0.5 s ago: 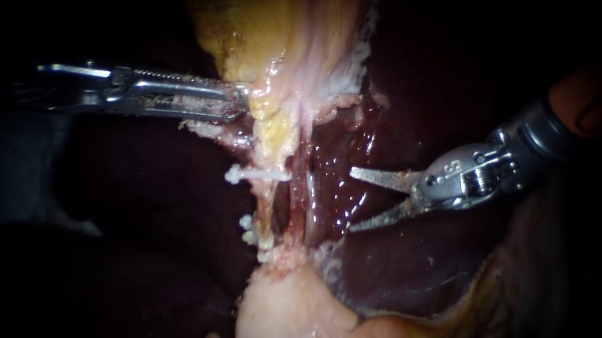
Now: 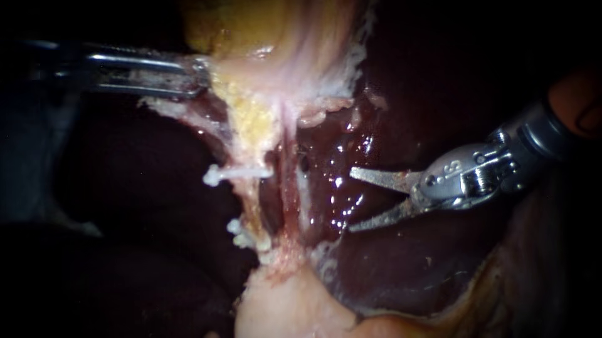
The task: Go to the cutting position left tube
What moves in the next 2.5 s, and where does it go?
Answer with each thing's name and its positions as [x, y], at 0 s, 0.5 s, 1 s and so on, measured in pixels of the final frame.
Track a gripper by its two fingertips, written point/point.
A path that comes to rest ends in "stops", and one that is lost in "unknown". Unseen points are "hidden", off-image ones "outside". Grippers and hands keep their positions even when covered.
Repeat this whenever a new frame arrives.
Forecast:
left gripper: [213, 63]/[209, 88] [202, 57]/[199, 82] [202, 57]/[198, 82] [203, 58]/[200, 83] stops
right gripper: [351, 172]/[349, 229] [312, 188]/[308, 246] [281, 190]/[276, 244] [248, 189]/[244, 240] [213, 188]/[209, 237] [184, 187]/[182, 235]

